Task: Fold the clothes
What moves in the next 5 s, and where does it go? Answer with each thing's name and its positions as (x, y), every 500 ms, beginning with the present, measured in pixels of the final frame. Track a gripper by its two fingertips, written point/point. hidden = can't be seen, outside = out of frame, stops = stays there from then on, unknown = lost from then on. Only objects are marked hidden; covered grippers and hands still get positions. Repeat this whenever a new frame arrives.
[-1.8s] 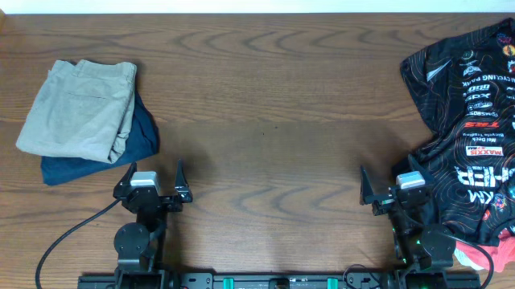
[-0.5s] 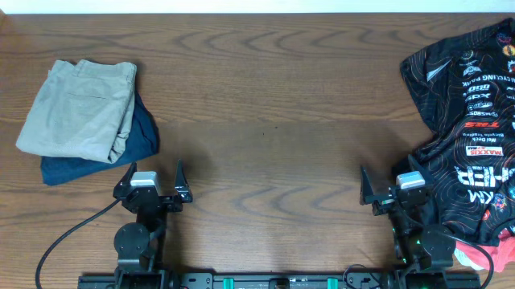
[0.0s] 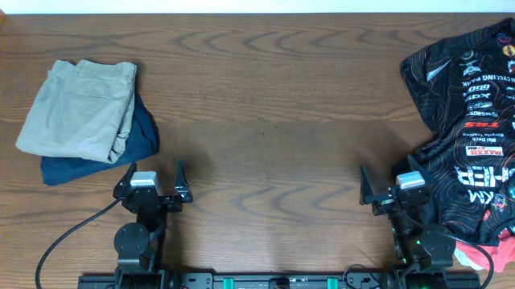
black printed cycling jersey: (468, 132) (468, 132) (467, 132) (466, 132) (457, 131) (435, 127) (414, 126) (394, 136) (378, 144) (380, 143) (342, 131)
red printed shirt: (492, 250) (492, 250) (491, 248) (490, 246) (490, 231) (493, 196) (494, 167) (489, 161) (485, 157) (485, 157) (481, 162)
robot's left gripper: (137, 164)/(179, 162) (141, 167)/(182, 164) (151, 161)/(191, 158) (158, 161)/(197, 158) (158, 162)/(197, 158) (158, 162)/(197, 158) (159, 162)/(197, 158) (169, 166)/(205, 157) (221, 184)/(252, 175) (270, 180)/(283, 177) (218, 119)/(219, 119)
robot's right gripper: (362, 167)/(406, 157) (367, 167)/(411, 161) (378, 161)/(423, 160) (383, 162)/(424, 169) (405, 169)/(405, 169) (391, 122)/(391, 122) (277, 131)/(283, 127) (304, 135)/(340, 129) (347, 145)/(385, 149) (356, 147)/(395, 153) (366, 149)/(405, 157)

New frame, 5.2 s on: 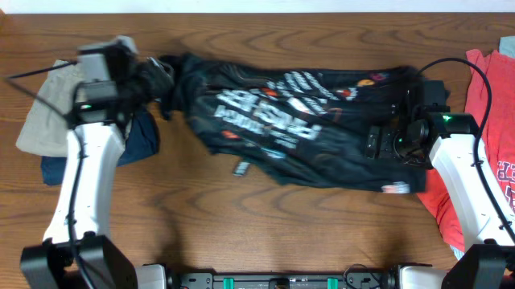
black printed cycling jersey: (302, 122) (278, 122) (275, 122) (275, 123) (264, 127) (256, 131) (249, 135) (247, 135) (250, 129) (253, 124) (271, 131)
robot's left gripper: (154, 81)/(172, 68) (199, 168)/(231, 150) (272, 195)/(302, 181) (308, 189)/(327, 177) (263, 190)/(264, 190) (182, 196)/(183, 195) (167, 202)/(168, 201) (167, 202)/(168, 201) (167, 200)/(168, 200) (152, 158)/(153, 158) (125, 131)/(126, 131)
robot's right gripper: (366, 149)/(406, 157) (366, 149)/(406, 157) (366, 149)/(406, 157) (366, 149)/(406, 157) (367, 149)/(406, 157) (367, 151)/(406, 160) (368, 154)/(403, 168) (369, 144)/(397, 158) (386, 156)/(386, 156) (428, 125)/(428, 125) (467, 109)/(467, 109)

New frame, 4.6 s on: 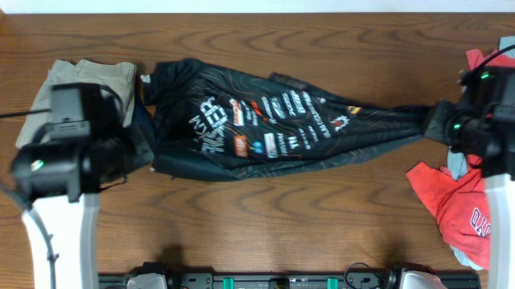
black printed cycling jersey: (253, 123) (275, 133) (297, 144) (302, 146) (302, 147) (302, 149) (303, 149) (302, 137) (286, 128) (286, 133) (286, 137)
robot's left gripper: (145, 148)/(146, 147) (135, 141)/(136, 141) (209, 177)/(226, 174) (252, 199)/(271, 197) (263, 199)/(281, 198) (270, 210)/(283, 210) (278, 210)/(279, 210) (244, 154)/(245, 154) (167, 117)/(168, 117) (113, 95)/(114, 95) (171, 41)/(172, 41)
robot's right gripper: (435, 118)/(435, 118) (464, 113)/(464, 113) (450, 114)/(450, 114) (450, 116)/(450, 116) (449, 118)/(449, 118) (449, 118)/(449, 118) (452, 118)/(452, 118) (452, 118)/(452, 118) (467, 99)/(467, 99) outside (462, 41)/(462, 41)

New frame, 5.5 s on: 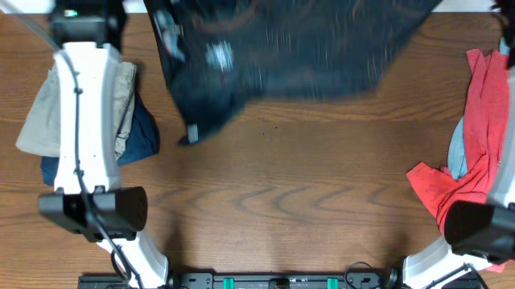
black printed cycling jersey: (278, 50) (289, 75) (299, 101) (295, 121) (284, 117) (282, 115) (282, 113) stops
robot's left gripper: outside (175, 26)/(176, 26) (205, 151)/(206, 151) (190, 205)/(191, 205) (181, 163)/(182, 163) (178, 134)/(180, 133) (169, 155)/(194, 146) (204, 178)/(230, 177) (212, 183)/(235, 186) (221, 161)/(222, 161) (184, 119)/(207, 117)
robot's right gripper: outside (502, 28)/(502, 28) (444, 136)/(444, 136) (440, 184)/(440, 184) (441, 155)/(441, 155) (423, 123)/(423, 123) (408, 124)/(425, 132) (407, 147)/(419, 152) stops

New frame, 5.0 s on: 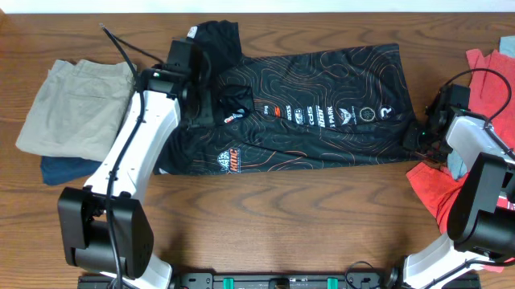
black printed cycling jersey: (282, 110) (282, 110) (283, 110) (283, 110) (283, 111) (283, 111) (284, 111) (288, 115) (298, 124) stops
robot's left gripper: (183, 123)/(207, 121) (185, 146)/(207, 143) (186, 150)/(207, 147) (186, 150)/(207, 147) (186, 150)/(207, 147) (186, 150)/(207, 147) (184, 147)/(206, 144) (179, 172)/(202, 168) (175, 191)/(199, 185) (174, 169)/(197, 159) (177, 166)/(200, 156)
robot's right gripper: (405, 147)/(421, 154) (408, 129)/(428, 139) (404, 125)/(420, 133) (406, 135)/(406, 135) (404, 126)/(405, 126) (396, 104)/(405, 111) (410, 139)/(420, 145) (436, 169)/(447, 175) (440, 173)/(461, 184) (411, 143)/(428, 150) (356, 161)/(376, 161)

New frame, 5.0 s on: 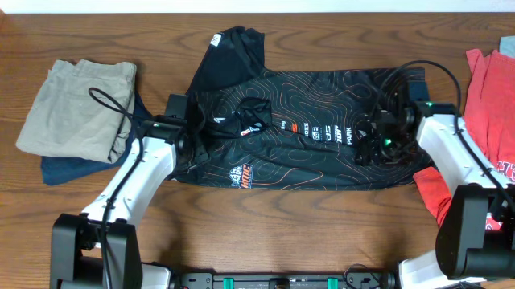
black printed cycling jersey: (298, 124) (298, 124) (298, 124) (298, 124) (299, 125) (302, 129) stops
robot's left gripper: (177, 166)/(200, 156) (177, 166)/(200, 156) (177, 166)/(200, 156) (180, 152)/(204, 145) (184, 159)/(207, 154) (181, 192)/(205, 186) (178, 165)/(205, 159) (182, 63)/(214, 59) (190, 67)/(218, 64) (222, 71)/(243, 71) (234, 78)/(236, 78)
robot's right gripper: (356, 161)/(376, 161) (348, 158)/(369, 158) (358, 120)/(382, 124) (382, 135)/(412, 139) (381, 155)/(408, 160) (396, 178)/(425, 190) (397, 169)/(430, 184) (391, 129)/(425, 141) (387, 134)/(422, 146) (388, 128)/(424, 139) (392, 116)/(427, 126)

